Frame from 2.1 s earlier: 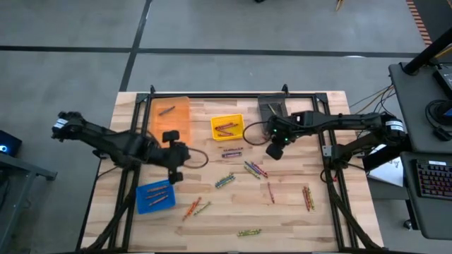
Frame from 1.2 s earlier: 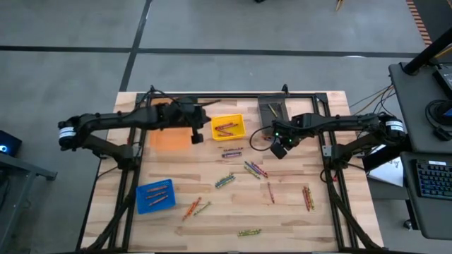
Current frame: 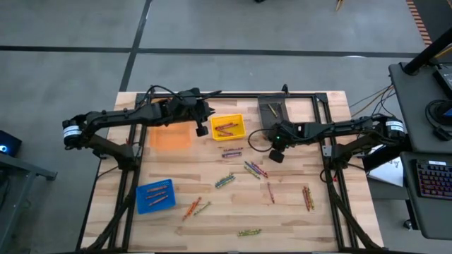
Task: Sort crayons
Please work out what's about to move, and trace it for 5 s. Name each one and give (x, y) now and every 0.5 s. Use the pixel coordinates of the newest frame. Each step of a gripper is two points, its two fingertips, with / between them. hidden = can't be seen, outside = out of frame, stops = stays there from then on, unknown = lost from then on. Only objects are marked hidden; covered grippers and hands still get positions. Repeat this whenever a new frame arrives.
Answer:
blue crayon: hidden hidden hidden hidden hidden hidden hidden (265, 137) (258, 135) (249, 130) (248, 125)
robot's left gripper: (214, 111)/(214, 112) (214, 110)/(215, 111) (214, 110)/(215, 111) (214, 110)/(215, 111) (215, 110)/(215, 111) (215, 110)/(215, 111) (216, 113)/(217, 114) (220, 120)/(220, 121) (221, 125)/(221, 126) (225, 124)/(224, 130) (226, 121)/(225, 129)
robot's right gripper: (271, 144)/(272, 142) (275, 145)/(277, 141) (277, 146)/(279, 143) (274, 147)/(276, 144) (274, 144)/(276, 141) (275, 144)/(276, 143) (274, 144)/(274, 144) (270, 143)/(270, 143) (264, 141)/(264, 141) (252, 133)/(252, 133) (250, 126)/(250, 126)

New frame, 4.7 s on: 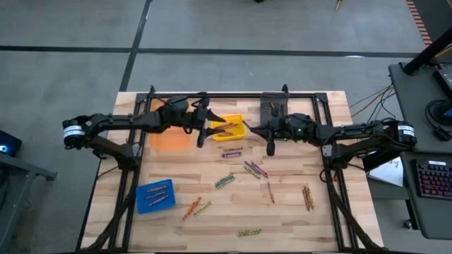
blue crayon: (248, 127) (248, 123) (248, 123) (248, 123) (248, 123) (247, 122) (247, 122) (247, 122) (247, 122) (240, 117) (230, 111)
robot's left gripper: (226, 122)/(225, 130) (230, 123)/(229, 131) (238, 123)/(237, 131) (242, 120)/(241, 129) (242, 118)/(241, 127) (243, 117)/(243, 125) (243, 115)/(243, 123) (246, 114)/(246, 123) (249, 117)/(249, 120) (248, 118)/(248, 119) (230, 111)/(230, 111)
robot's right gripper: (251, 130)/(251, 130) (250, 126)/(250, 126) (250, 126)/(250, 126) (250, 126)/(250, 126) (250, 126)/(250, 126) (249, 124)/(249, 124) (249, 124)/(249, 124) (249, 124)/(249, 124) (249, 125)/(249, 125) (249, 125)/(249, 123) (250, 121)/(252, 115)

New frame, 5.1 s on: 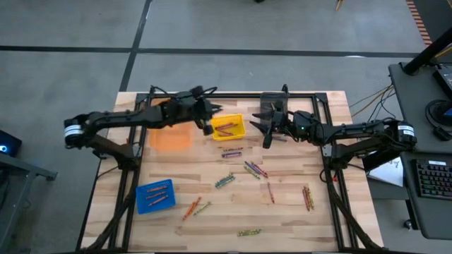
robot's left gripper: (221, 107)/(221, 107) (176, 105)/(176, 106) (170, 113)/(170, 114) (168, 112)/(169, 115) (170, 102)/(172, 105) (196, 99)/(198, 102) (205, 104)/(207, 107) (209, 101)/(210, 105) (214, 100)/(215, 104) stops
robot's right gripper: (250, 121)/(252, 115) (250, 121)/(252, 116) (250, 121)/(252, 116) (250, 121)/(252, 116) (250, 122)/(252, 116) (250, 124)/(252, 120) (258, 135)/(260, 132) (264, 154)/(265, 153) (287, 173)/(288, 173) (303, 189)/(305, 188) (315, 200)/(318, 199)

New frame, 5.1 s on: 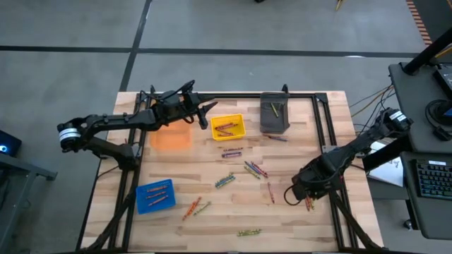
robot's right gripper: (314, 201)/(317, 200) (313, 197)/(315, 196) (311, 195)/(313, 195) (309, 192)/(313, 191) (310, 190)/(310, 190) (310, 187)/(310, 187) (290, 166)/(290, 166) (267, 133)/(267, 133) (269, 99)/(269, 99) (264, 95)/(264, 95) (271, 106)/(271, 106)

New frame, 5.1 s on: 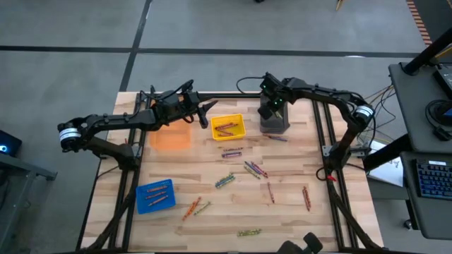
robot's left gripper: (216, 97)/(217, 100) (216, 97)/(217, 100) (216, 97)/(217, 100) (216, 100)/(218, 103) (218, 121)/(220, 124) (218, 137)/(219, 141) (215, 156)/(216, 159) (213, 169)/(213, 173) (213, 168)/(214, 172) (219, 163)/(219, 167) (225, 157)/(225, 160)
robot's right gripper: (272, 107)/(272, 107) (268, 108)/(268, 108) (267, 108)/(267, 108) (265, 106)/(268, 104) (264, 100)/(267, 98) (265, 114)/(267, 112) (280, 137)/(281, 134) (285, 158)/(286, 155) (278, 163)/(279, 160) (260, 157)/(260, 153) (258, 153)/(259, 149)

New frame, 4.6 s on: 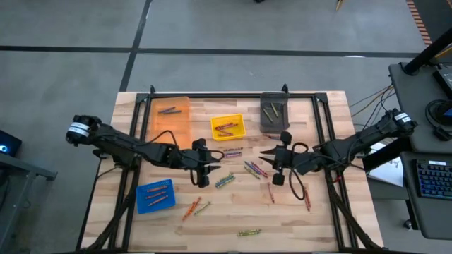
purple crayon: (232, 156) (232, 156) (232, 156) (232, 156) hidden hidden (232, 152) (227, 147) (220, 128) (220, 119) (223, 119)
robot's left gripper: (220, 162)/(221, 166) (226, 155)/(226, 159) (230, 154)/(231, 159) (232, 155)/(233, 160) (231, 155)/(232, 160) (231, 157)/(232, 161) (230, 160)/(230, 160) (226, 150)/(226, 150) (217, 129)/(217, 129) (216, 118)/(216, 118) (222, 120)/(222, 120)
robot's right gripper: (260, 157)/(260, 153) (258, 151)/(259, 148) (258, 151)/(259, 148) (259, 151)/(260, 148) (259, 151)/(260, 148) (259, 151)/(260, 148) (259, 151)/(260, 148) (259, 151)/(260, 148) (253, 138)/(254, 134) (257, 109)/(258, 106) (258, 109)/(259, 107)

